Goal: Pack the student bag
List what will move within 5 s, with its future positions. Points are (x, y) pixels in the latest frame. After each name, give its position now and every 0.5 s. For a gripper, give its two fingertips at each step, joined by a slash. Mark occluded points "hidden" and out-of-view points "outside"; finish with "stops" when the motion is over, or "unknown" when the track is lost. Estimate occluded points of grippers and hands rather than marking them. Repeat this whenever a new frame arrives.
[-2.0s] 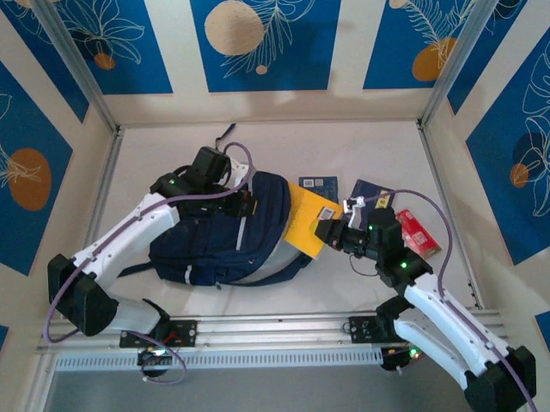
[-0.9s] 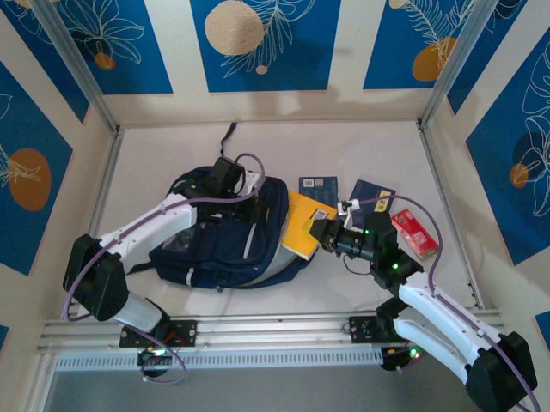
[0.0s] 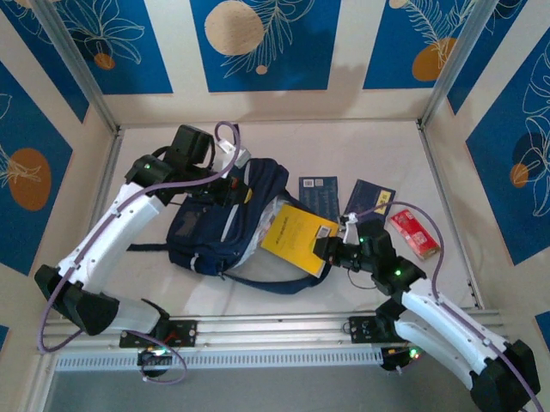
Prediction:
navy backpack: (242, 225) (242, 222) (243, 222) (247, 219) (240, 215) (232, 213) (217, 215) (202, 218) stops
yellow book: (300, 239) (299, 228) (275, 233) (249, 232) hidden hidden hidden hidden hidden hidden hidden
blue book with barcode: (319, 202) (319, 202) (319, 202) (319, 202) (319, 202) (319, 202) (319, 202) (319, 202) (319, 202) (306, 209) (297, 229)
robot's left gripper: (249, 194)/(249, 194) (246, 188)/(246, 188) (251, 187)/(251, 187) (255, 183)/(255, 183) (254, 178)/(254, 178) (233, 177)/(233, 177) (229, 184)/(229, 184) (216, 202)/(229, 192) (214, 199)/(227, 189) (219, 197)/(232, 188) (246, 212)/(261, 207)
robot's right gripper: (311, 244)/(314, 245) (311, 235)/(313, 236) (283, 234)/(285, 236) (260, 235)/(262, 236) (219, 219)/(227, 223) (237, 217)/(253, 221) (286, 206)/(303, 209) (307, 182)/(332, 186) (322, 188)/(341, 192) (325, 194)/(325, 194) (313, 209)/(313, 209)

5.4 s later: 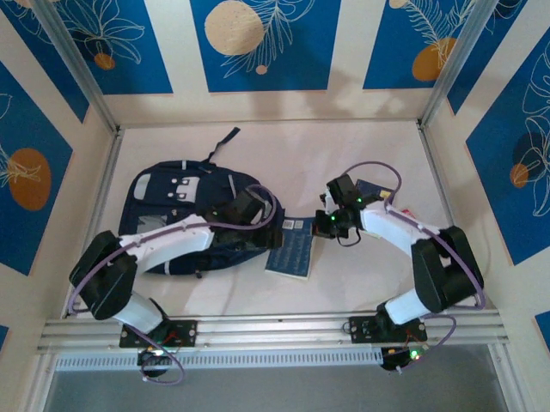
blue book with barcode: (291, 247) (293, 251) (294, 255) (294, 258) (301, 249) (301, 238) (298, 234) (297, 234) (286, 199) (279, 183) (280, 182)
robot's left gripper: (264, 243)/(279, 243) (272, 260)/(287, 261) (276, 261)/(286, 262) (277, 262)/(286, 262) (279, 265)/(289, 266) (267, 238)/(281, 242) (280, 238)/(281, 243) (283, 240)/(283, 240) (276, 209)/(276, 209) (270, 194)/(270, 194) (275, 197)/(275, 197)
robot's right gripper: (314, 232)/(315, 232) (316, 247)/(328, 252) (312, 251)/(322, 256) (306, 249)/(315, 253) (308, 250)/(310, 250) (311, 231)/(312, 231) (307, 232)/(307, 231) (307, 232)/(307, 231) (316, 212)/(321, 216) (302, 204)/(306, 208) (301, 193)/(303, 194)

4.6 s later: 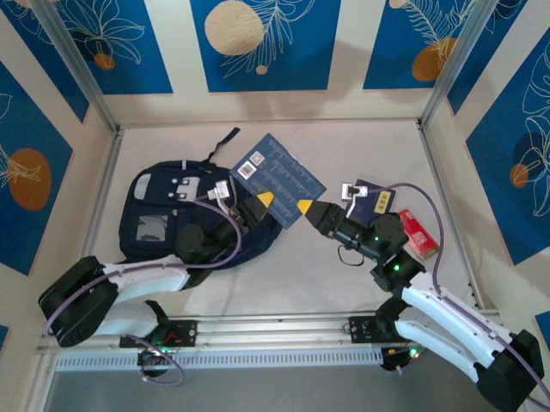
navy backpack: (198, 218) (198, 218) (198, 218) (198, 218) (198, 218) (199, 218) (210, 220) (231, 222) (243, 223) stops
blue book with barcode: (278, 181) (281, 183) (299, 194) (323, 214) (323, 224) (325, 228) (333, 227) (338, 222) (331, 220) (313, 228) (293, 227)
robot's left gripper: (271, 194)/(271, 194) (275, 197)/(275, 197) (273, 203)/(278, 200) (234, 198)/(261, 196) (226, 206)/(253, 207) (233, 206)/(246, 207) (250, 214)/(250, 214) (273, 211)/(273, 211) (258, 193)/(258, 193) (257, 189)/(257, 189) (257, 186)/(257, 186)
robot's right gripper: (300, 203)/(304, 207) (301, 193)/(303, 194) (317, 201)/(318, 201) (339, 219)/(341, 220) (336, 226)/(338, 227) (338, 229)/(340, 230) (343, 228)/(345, 229) (358, 226)/(360, 227) (346, 223)/(347, 224) (331, 231)/(332, 232) (309, 229)/(310, 231)

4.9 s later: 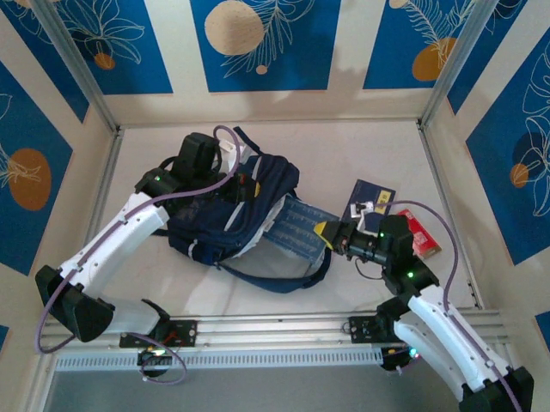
navy backpack: (243, 221) (243, 218) (242, 216) (240, 213) (236, 209) (211, 202) (195, 210) stops
blue book with barcode: (299, 228) (269, 220) (251, 215) hidden hidden hidden hidden hidden hidden hidden hidden
navy book with yellow label: (368, 208) (368, 208) (368, 208) (368, 208) (368, 208) (368, 208) (368, 208) (368, 208) (368, 208) (368, 208) (355, 205)
robot's left gripper: (257, 187)/(257, 187) (256, 182)/(256, 182) (251, 178)/(251, 178) (246, 171)/(246, 171) (234, 168)/(234, 168) (212, 164)/(212, 164) (208, 179)/(222, 175) (215, 195)/(232, 194) (229, 203)/(245, 205) stops
robot's right gripper: (315, 228)/(316, 229) (285, 223)/(286, 224) (243, 215)/(245, 216) (212, 209)/(222, 214) (233, 206)/(250, 213) (273, 198)/(290, 205) (295, 205)/(312, 211) (345, 203)/(363, 216) (401, 205)/(415, 226) (383, 192)/(397, 208) (365, 196)/(378, 206)

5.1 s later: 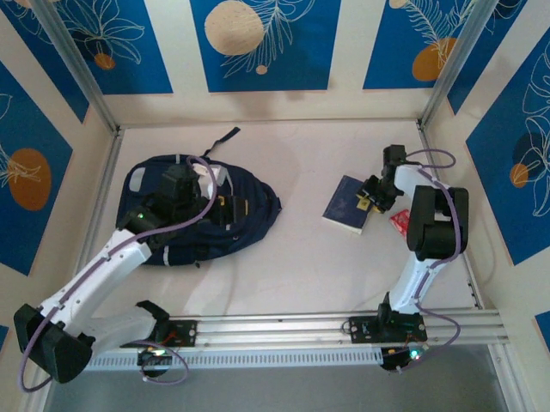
navy book with yellow label: (352, 204) (341, 203) (337, 203) (335, 203) (335, 203) (336, 204) (340, 208) (340, 207) (333, 219) (330, 217) (328, 215)
robot's left gripper: (230, 202)/(246, 205) (242, 213)/(259, 216) (259, 218)/(277, 222) (291, 197)/(311, 203) (311, 191)/(330, 197) (312, 199)/(329, 203) (316, 216)/(331, 217) (319, 215)/(332, 216) (309, 227)/(322, 227) (306, 232)/(318, 233) (305, 233)/(317, 233)
robot's right gripper: (361, 197)/(373, 206) (352, 207)/(360, 212) (352, 213)/(352, 213) (348, 225)/(348, 226) (353, 219)/(358, 226) (354, 211)/(362, 224) (353, 208)/(361, 222) (348, 208)/(356, 220) (335, 218)/(342, 229) (328, 216)/(334, 226) (322, 211)/(327, 223)

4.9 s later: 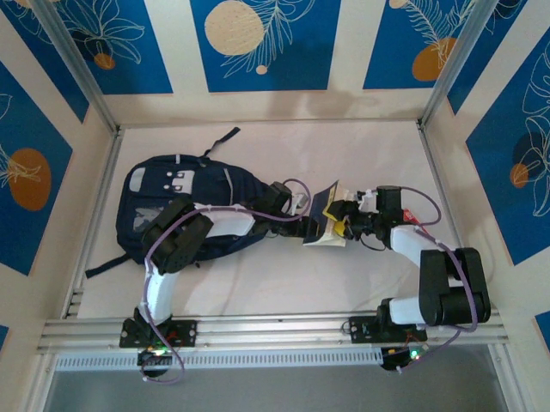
navy book with yellow label: (327, 215) (331, 214) (330, 216) (328, 219) (328, 219) (329, 215) (327, 210) (325, 206) (322, 203) (315, 202) (307, 201)
robot's left gripper: (305, 233)/(318, 233) (305, 234)/(317, 234) (304, 235)/(316, 235) (304, 235)/(316, 235) (304, 235)/(316, 235) (303, 235)/(315, 236) (293, 237)/(308, 236) (283, 222)/(295, 213) (298, 218)/(304, 205) (305, 212)/(307, 202) (300, 202)/(300, 201)
robot's right gripper: (323, 211)/(329, 222) (322, 208)/(327, 218) (322, 211)/(327, 222) (320, 219)/(326, 231) (321, 219)/(328, 231) (328, 219)/(330, 222) (331, 220)/(332, 221) (332, 208)/(332, 208) (327, 207)/(327, 208) (325, 213)/(325, 214) (326, 217)/(329, 223)

